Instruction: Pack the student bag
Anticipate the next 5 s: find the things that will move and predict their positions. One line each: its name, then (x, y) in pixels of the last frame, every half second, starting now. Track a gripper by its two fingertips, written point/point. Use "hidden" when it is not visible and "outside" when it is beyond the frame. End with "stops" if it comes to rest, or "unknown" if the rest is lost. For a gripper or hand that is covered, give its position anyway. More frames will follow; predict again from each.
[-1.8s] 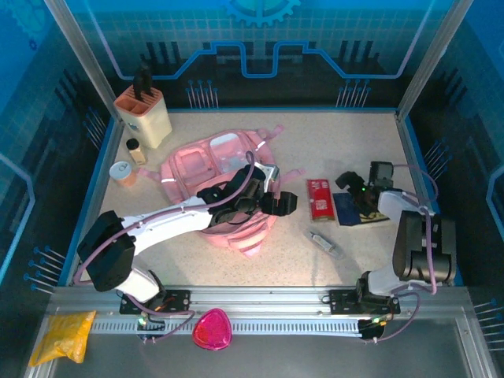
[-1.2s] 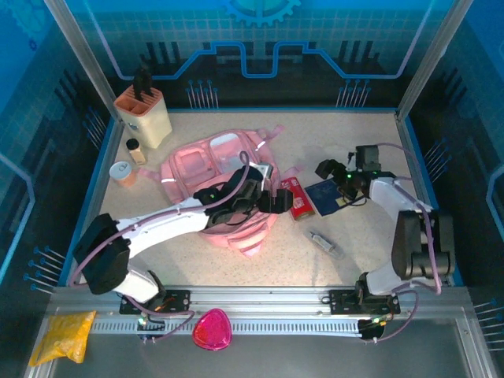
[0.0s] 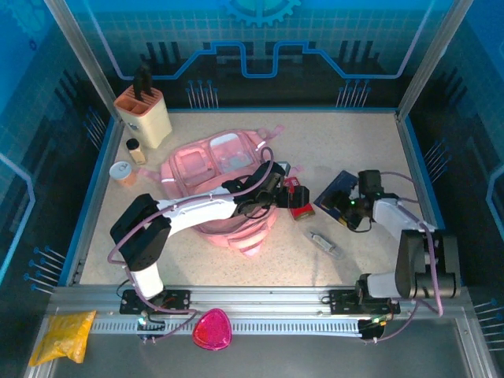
dark blue notebook: (344, 199) (345, 198) (343, 198) (343, 204) (343, 211) (342, 210) (339, 209) (336, 208) (335, 206) stops
robot's left gripper: (280, 195)/(305, 197) (299, 196)/(318, 196) (304, 195)/(320, 194) (293, 200)/(309, 199) (304, 208)/(316, 206) (321, 211)/(331, 209) (318, 212)/(327, 211) stops
robot's right gripper: (324, 205)/(338, 218) (343, 199)/(354, 212) (322, 182)/(330, 191) (314, 192)/(322, 200) (334, 191)/(344, 202) (357, 200)/(369, 218) (340, 208)/(352, 223) (336, 214)/(350, 227) (339, 210)/(350, 221) (343, 212)/(349, 217) (346, 213)/(348, 215)

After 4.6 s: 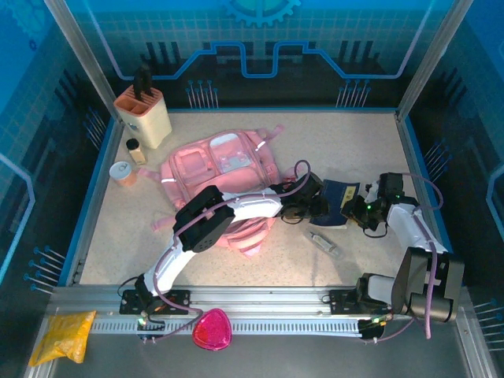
dark blue notebook: (333, 204) (332, 203) (335, 195) (320, 176) (302, 172) (298, 171) (296, 167) (294, 162) (288, 162) (299, 165) (311, 173)
robot's left gripper: (317, 212)/(324, 211) (317, 211)/(325, 210) (299, 200)/(316, 196) (284, 191)/(302, 180) (284, 178)/(289, 173) (287, 175)/(289, 173) (286, 163)/(287, 162) (282, 163)/(283, 162) (276, 165)/(277, 164) (255, 182)/(265, 180) (235, 202)/(253, 212)
robot's right gripper: (343, 212)/(349, 217) (346, 213)/(347, 214) (347, 203)/(347, 203) (334, 185)/(334, 185) (319, 187)/(319, 187) (317, 184)/(317, 184) (309, 181)/(319, 194) (296, 173)/(302, 185) (298, 178)/(300, 180) (308, 181)/(309, 181) (321, 188)/(322, 189)

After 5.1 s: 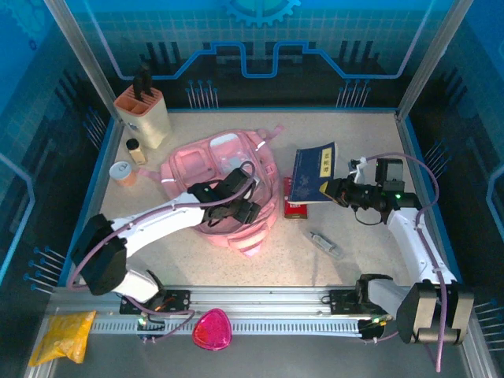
dark blue notebook: (313, 174) (312, 178) (312, 178) (279, 189) (249, 197) (244, 190) (238, 183) (235, 179) hidden hidden hidden
robot's left gripper: (235, 200)/(253, 210) (238, 200)/(247, 207) (239, 193)/(240, 194) (232, 164)/(233, 165) (232, 159)/(233, 160) (232, 159)/(233, 159) (233, 159)/(234, 160) (236, 167)/(237, 168) (214, 183)/(230, 185) (177, 207)/(194, 200) (170, 210)/(180, 201)
robot's right gripper: (321, 189)/(322, 190) (321, 192)/(322, 193) (321, 192)/(322, 193) (294, 209)/(295, 210) (249, 197)/(250, 198) (244, 190)/(252, 193) (249, 199)/(253, 201) (258, 201)/(268, 202) (274, 211)/(287, 209) (256, 237)/(269, 232) (254, 237)/(268, 232)

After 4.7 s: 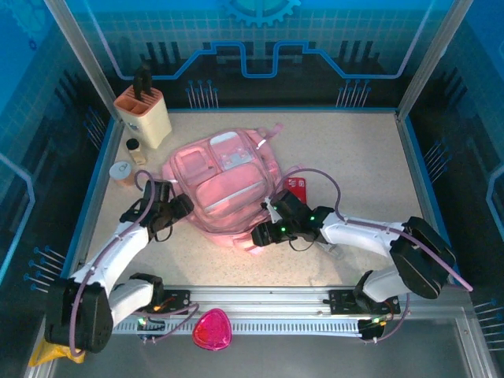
pink backpack: (225, 184) (228, 181) (231, 177) (234, 174) (236, 173) (232, 170) stops
small red box: (295, 198) (300, 198) (305, 197) (310, 195) (315, 193) stops
robot's left gripper: (172, 214)/(187, 204) (176, 208)/(183, 201) (192, 205)/(193, 204) (209, 209)/(210, 208) (214, 211)/(215, 210) (217, 213)/(218, 212) (223, 215)/(223, 215) stops
robot's right gripper: (255, 238)/(269, 233) (254, 235)/(269, 231) (271, 204)/(287, 204) (282, 193)/(302, 192) (253, 228)/(268, 221) (250, 217)/(264, 211) (245, 222)/(257, 214) (229, 228)/(237, 223) (225, 224)/(234, 219) (225, 221)/(233, 216) (232, 217)/(234, 216)

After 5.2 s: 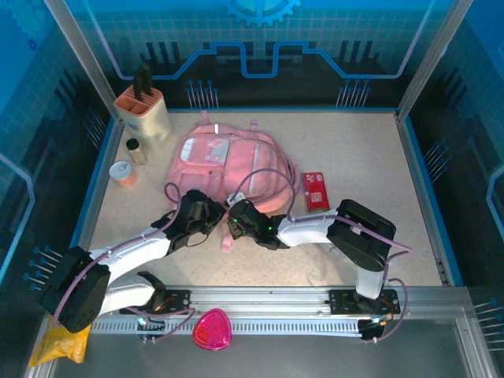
pink backpack: (232, 169) (232, 169) (231, 171) (230, 171) (230, 170) (235, 169) (240, 168) (246, 168) (246, 169) (240, 172) (236, 174)
robot's left gripper: (224, 211)/(224, 210) (222, 211)/(223, 211) (219, 211)/(219, 210) (217, 211)/(218, 211) (216, 208)/(216, 207) (212, 197)/(213, 196) (204, 198)/(214, 187) (232, 220)/(241, 209) (237, 210)/(238, 209) (217, 205)/(217, 205) (206, 201)/(206, 201)
robot's right gripper: (234, 216)/(234, 216) (246, 218)/(246, 218) (270, 213)/(270, 213) (265, 214)/(269, 212) (270, 211)/(270, 211) (274, 221)/(274, 221) (259, 228)/(259, 228) (257, 229)/(257, 229) (263, 226)/(263, 226) (282, 217)/(282, 217) (263, 226)/(263, 226)

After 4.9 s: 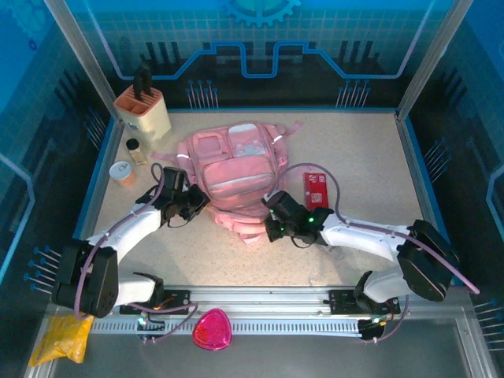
robot's left gripper: (207, 202)/(208, 201) (197, 194)/(206, 185) (213, 217)/(225, 204) (225, 225)/(232, 215) (214, 211)/(214, 211) (190, 206)/(192, 203) (208, 222)/(221, 208) (237, 230)/(252, 214) (226, 223)/(236, 212) (198, 217)/(208, 204) (201, 207)/(202, 206)
robot's right gripper: (269, 223)/(269, 223) (255, 225)/(255, 225) (254, 225)/(254, 225) (253, 225)/(253, 225) (266, 215)/(266, 215) (272, 208)/(272, 208) (268, 216)/(268, 216) (267, 217)/(267, 217) (270, 210)/(270, 210) (279, 197)/(279, 197) (285, 188)/(285, 188)

